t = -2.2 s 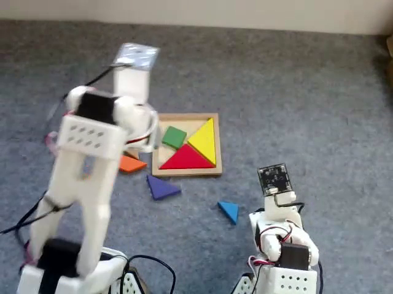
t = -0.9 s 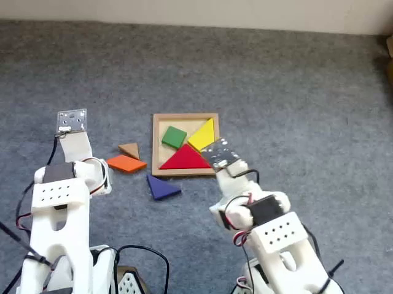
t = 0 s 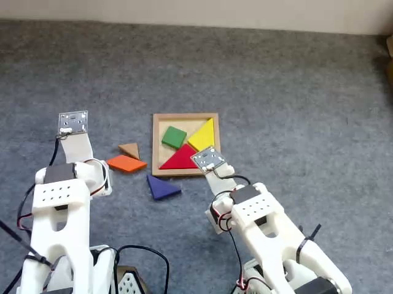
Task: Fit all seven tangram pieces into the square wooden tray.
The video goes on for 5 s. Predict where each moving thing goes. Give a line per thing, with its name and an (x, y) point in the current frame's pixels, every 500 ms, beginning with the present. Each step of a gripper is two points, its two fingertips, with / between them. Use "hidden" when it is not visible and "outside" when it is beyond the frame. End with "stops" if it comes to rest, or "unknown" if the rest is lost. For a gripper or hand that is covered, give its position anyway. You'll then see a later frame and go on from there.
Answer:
right gripper: (223, 219)/(237, 209) (223, 216)/(235, 207) (213, 196)/(225, 188) (181, 169)/(193, 162) (160, 155)/(173, 151) (158, 153)/(172, 150) (161, 146)/(173, 141) (168, 147)/(177, 143) (171, 159)/(179, 156) (174, 156)/(182, 153) (178, 143)/(185, 140)

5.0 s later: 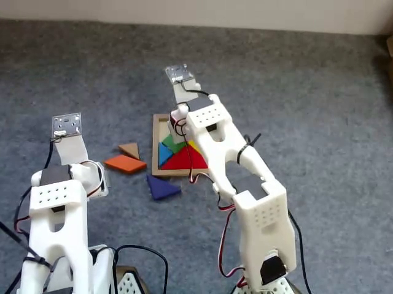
small brown triangle: (131, 149) (131, 149) (131, 149) (131, 149) (131, 149) (133, 149) (134, 148) (135, 148) (136, 147) (134, 145) (133, 134)
left gripper: (87, 185)/(96, 184) (87, 185)/(96, 184) (81, 176)/(92, 174) (85, 169)/(111, 168) (94, 164)/(129, 162) (104, 156)/(137, 155) (115, 148)/(144, 148) (122, 143)/(148, 145) (125, 143)/(146, 145) (126, 143)/(144, 145) (126, 130)/(145, 137)
right gripper: (178, 143)/(185, 140) (178, 151)/(186, 147) (214, 169)/(222, 166) (243, 201)/(252, 199) (258, 223)/(268, 221) (258, 223)/(267, 222) stops

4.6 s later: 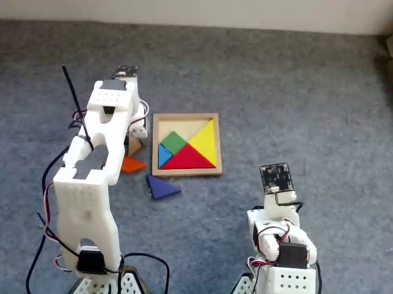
small brown triangle: (134, 145) (133, 131) (151, 131) (169, 131) (183, 131) (185, 131) (186, 131) (186, 131) (187, 136) (188, 139) (188, 139)
left gripper: (127, 143)/(144, 145) (126, 127)/(145, 135) (145, 125)/(161, 135) (164, 123)/(178, 135) (179, 121)/(191, 135) (179, 121)/(192, 135) (179, 121)/(192, 134) (181, 115)/(189, 123) (173, 120)/(181, 127) (160, 107)/(172, 117) (114, 111)/(141, 128)

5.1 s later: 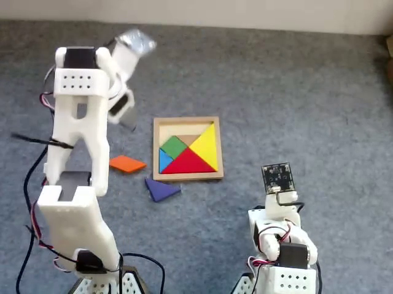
orange parallelogram: (126, 164) (126, 164) (127, 164) (127, 164) hidden hidden hidden hidden (187, 148) stops
left gripper: (104, 112)/(134, 130) (111, 127)/(131, 147) (118, 141)/(127, 164) (125, 149)/(127, 174) (139, 134)/(141, 154) (152, 118)/(154, 134) (180, 116)/(181, 130) (195, 129)/(194, 143) (196, 132)/(196, 146) (192, 130)/(195, 145) (188, 134)/(193, 148)

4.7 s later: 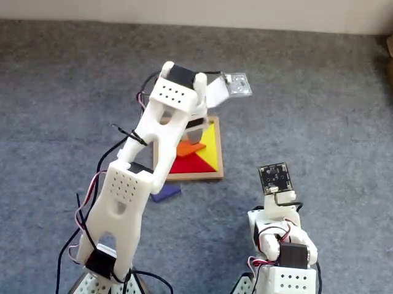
orange parallelogram: (187, 148) (190, 151) (194, 155) (199, 156) (202, 157) (202, 150) (202, 142) (200, 162) (198, 183) (198, 183) (196, 181)
left gripper: (190, 130)/(195, 144) (187, 137)/(192, 151) (184, 144)/(189, 159) (191, 145)/(197, 160) (196, 148)/(203, 165) (197, 144)/(204, 160) (197, 138)/(203, 153) (197, 156)/(202, 171) (197, 174)/(202, 188) (197, 174)/(203, 186) (193, 175)/(201, 182)

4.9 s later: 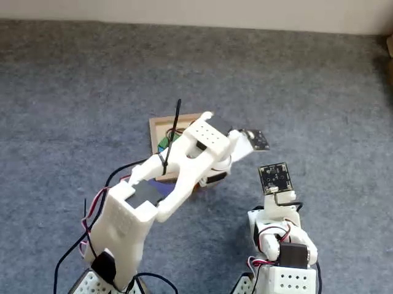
orange parallelogram: (196, 181) hidden hidden hidden (188, 129) (189, 130) (196, 131) (196, 133) (197, 137) (191, 144) (183, 137)
left gripper: (194, 178)/(202, 186) (189, 161)/(197, 167) (184, 143)/(192, 149) (180, 131)/(188, 137) (175, 127)/(183, 133) (167, 119)/(175, 124) (183, 120)/(191, 126) (189, 120)/(196, 127) (189, 128)/(196, 134) (196, 136)/(204, 143) (186, 130)/(193, 137)

